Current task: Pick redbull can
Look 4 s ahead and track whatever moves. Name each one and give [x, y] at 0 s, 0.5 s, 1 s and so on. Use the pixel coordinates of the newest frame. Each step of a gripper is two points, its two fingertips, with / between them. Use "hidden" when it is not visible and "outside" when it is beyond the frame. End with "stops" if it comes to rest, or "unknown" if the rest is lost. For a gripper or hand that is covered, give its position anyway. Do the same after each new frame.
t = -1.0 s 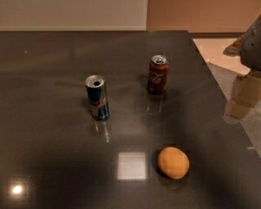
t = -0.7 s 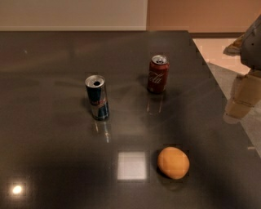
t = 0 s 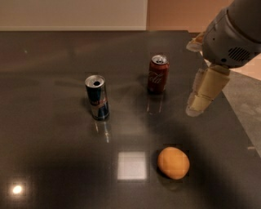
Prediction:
blue and silver Red Bull can: [98, 98] [98, 98] [98, 98] [98, 98] [98, 98] [98, 98] [97, 93] [95, 86] [93, 79]
robot gripper: [192, 112]/[189, 47] [164, 109]/[164, 48] [136, 106]/[139, 50] [113, 105]/[118, 53] [100, 107]/[104, 58] [96, 109]/[99, 67] [93, 102]/[96, 67] [92, 92]/[93, 63] [90, 82]/[91, 58]

